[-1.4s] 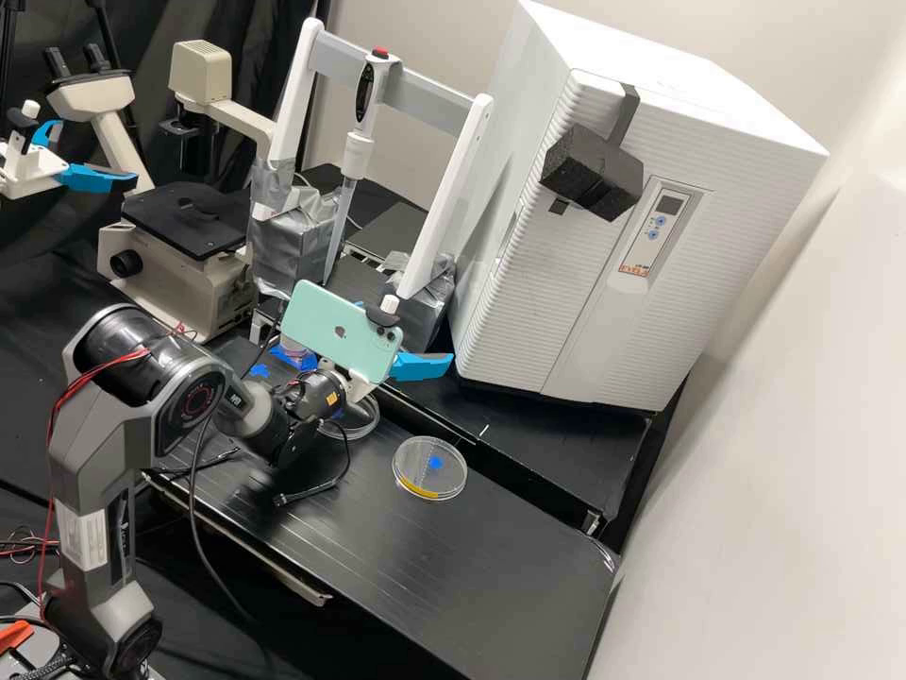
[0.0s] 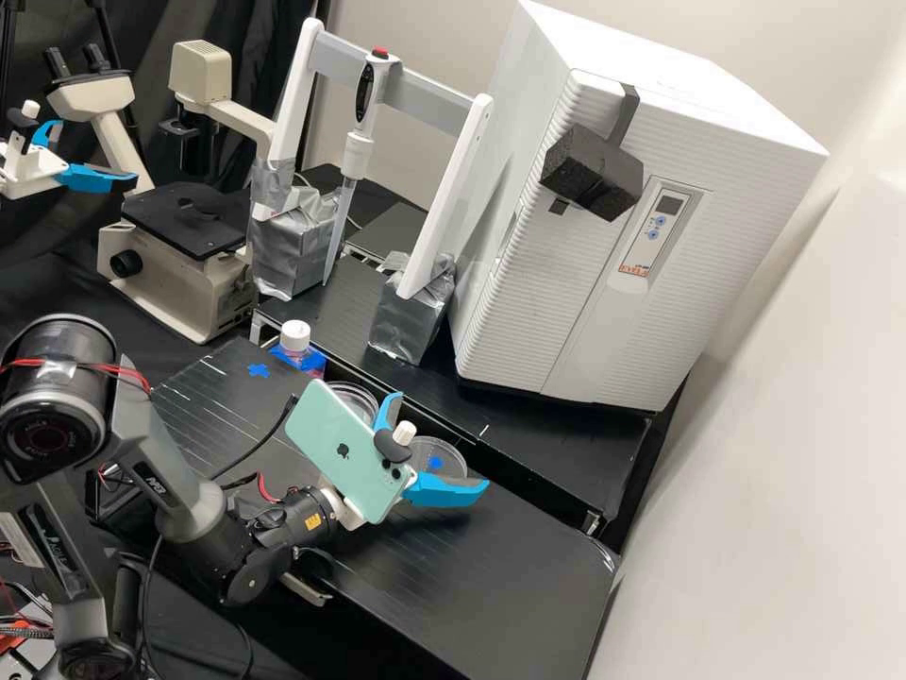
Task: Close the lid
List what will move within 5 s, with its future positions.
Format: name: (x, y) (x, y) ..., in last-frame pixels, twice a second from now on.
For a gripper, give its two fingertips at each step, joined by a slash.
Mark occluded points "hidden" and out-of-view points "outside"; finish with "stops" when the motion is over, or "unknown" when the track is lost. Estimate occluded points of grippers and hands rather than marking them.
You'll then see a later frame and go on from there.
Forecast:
right gripper: (402, 392)/(490, 482) (391, 404)/(477, 491) (390, 406)/(476, 492) (390, 409)/(477, 492) (394, 413)/(481, 496) (397, 420)/(482, 504) (396, 422)/(480, 507) (401, 426)/(481, 507) (412, 431)/(479, 500) (418, 433)/(474, 489) (412, 419)/(467, 474)

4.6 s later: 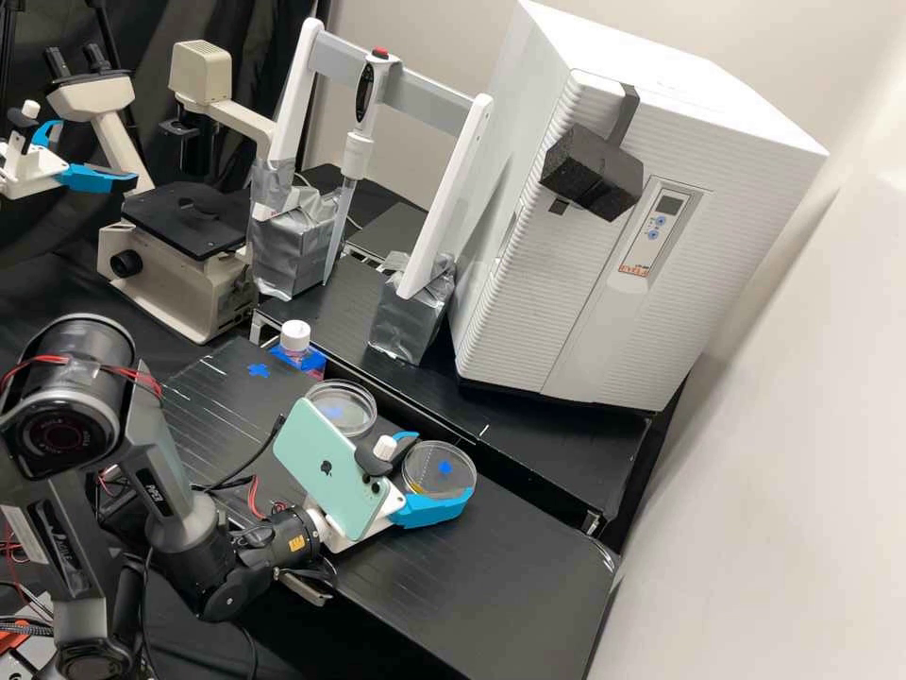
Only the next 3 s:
clear petri dish lid with blue tape: (439, 472) (432, 453) (370, 367) (334, 383) (339, 403) stops
right gripper: (419, 433)/(473, 487) (411, 415)/(466, 470) (336, 338)/(406, 375) (301, 357)/(371, 381) (307, 373)/(376, 401) (311, 375)/(379, 406) (308, 382)/(386, 418)

